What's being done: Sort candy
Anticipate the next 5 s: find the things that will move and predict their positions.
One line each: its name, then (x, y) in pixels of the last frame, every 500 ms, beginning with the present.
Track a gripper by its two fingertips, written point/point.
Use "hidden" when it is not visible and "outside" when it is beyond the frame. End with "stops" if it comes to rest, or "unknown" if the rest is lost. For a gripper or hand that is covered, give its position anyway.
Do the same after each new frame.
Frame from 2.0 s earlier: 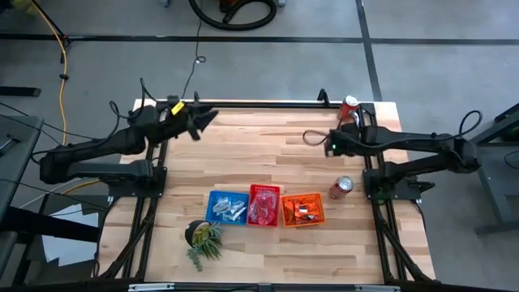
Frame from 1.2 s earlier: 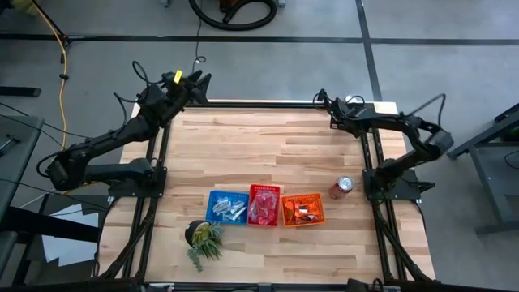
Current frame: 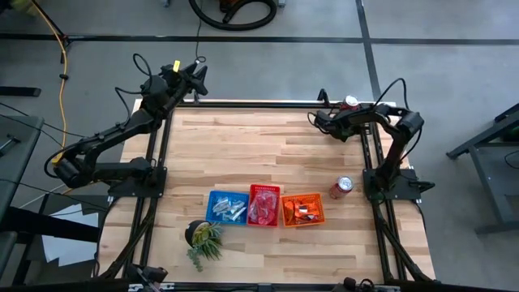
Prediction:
blue-and-white wrapped candy: hidden hidden (356, 123) (356, 124) (356, 126) (355, 129) (352, 134) (337, 144) (322, 151) stops
red soda can: (347, 109) (347, 109) (347, 110) (347, 111) (347, 111) hidden (342, 119) (341, 119) (341, 119) (341, 119) hidden
robot's left gripper: (197, 64)/(206, 66) (195, 58)/(204, 60) (196, 57)/(203, 59) (193, 56)/(200, 58) (193, 56)/(200, 59) (193, 56)/(200, 59) (199, 59)/(205, 62) (200, 59)/(206, 62) (200, 61)/(206, 62) (231, 95)/(234, 98) (232, 131)/(234, 135)
robot's right gripper: (355, 126)/(359, 126) (349, 130)/(349, 130) (330, 119)/(330, 119) (346, 126)/(346, 126) (362, 122)/(362, 122) (359, 123)/(359, 123) (347, 134)/(347, 134) (330, 145)/(330, 145) (322, 136)/(322, 136) (320, 144)/(322, 142) (311, 142)/(319, 134)

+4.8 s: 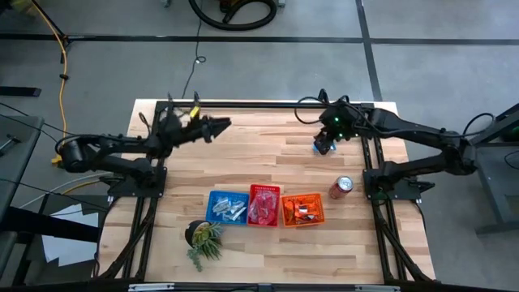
blue-and-white wrapped candy: (323, 147) (323, 148) (321, 149) (320, 150) (319, 151) (319, 151) (312, 152) (295, 157) (280, 164) (278, 159) (277, 155)
robot's left gripper: (231, 118)/(232, 121) (243, 141)/(245, 151) (244, 135)/(248, 146) (243, 133)/(247, 143) (243, 132)/(248, 142) (240, 120)/(245, 130) (227, 109)/(231, 117) (256, 135)/(258, 147) (281, 154)/(279, 168) (277, 161)/(273, 174) (273, 154)/(270, 168)
robot's right gripper: (315, 138)/(321, 131) (315, 152)/(321, 144) (321, 163)/(324, 152) (321, 155)/(323, 144) (319, 156)/(320, 146) (319, 153)/(320, 152) (310, 147)/(310, 147) (292, 151)/(292, 151) (277, 162)/(277, 162) (276, 158)/(276, 158) (272, 151)/(272, 151)

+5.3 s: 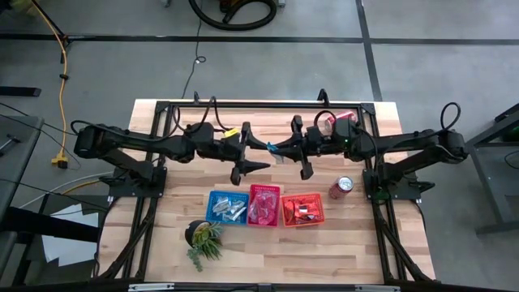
blue-and-white wrapped candy: (276, 152) (273, 148) (272, 145) (258, 139) (240, 168) (235, 189) (234, 206) stops
robot's left gripper: (273, 150)/(270, 165) (274, 146)/(272, 161) (277, 145)/(276, 157) (266, 142)/(266, 142) (238, 169)/(238, 169) (236, 206)/(236, 206) (230, 204)/(229, 211) (231, 130)/(238, 143) (213, 114)/(219, 124) (220, 124)/(222, 133) (209, 128)/(209, 134)
robot's right gripper: (272, 149)/(272, 149) (273, 143)/(273, 142) (269, 142)/(269, 142) (277, 126)/(280, 115) (307, 142)/(310, 131) (311, 155)/(314, 143) (311, 155)/(314, 143) (311, 153)/(313, 141) (306, 149)/(310, 138) (306, 141)/(309, 133) (322, 149)/(324, 140)

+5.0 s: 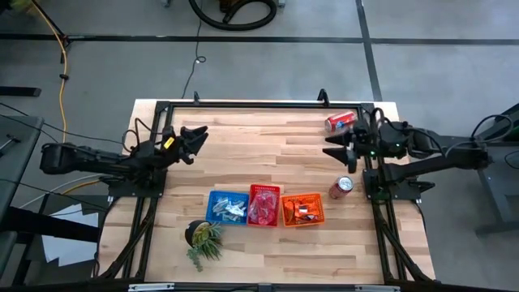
robot's left gripper: (209, 128)/(209, 134) (206, 131)/(208, 136) (205, 142)/(205, 143) (203, 148)/(203, 148) stops
robot's right gripper: (322, 149)/(324, 140) (334, 157)/(334, 147) (334, 148)/(336, 139) (334, 143)/(337, 136) (344, 151)/(343, 140) (351, 158)/(349, 148) (336, 159)/(335, 158) (325, 169)/(325, 169) stops

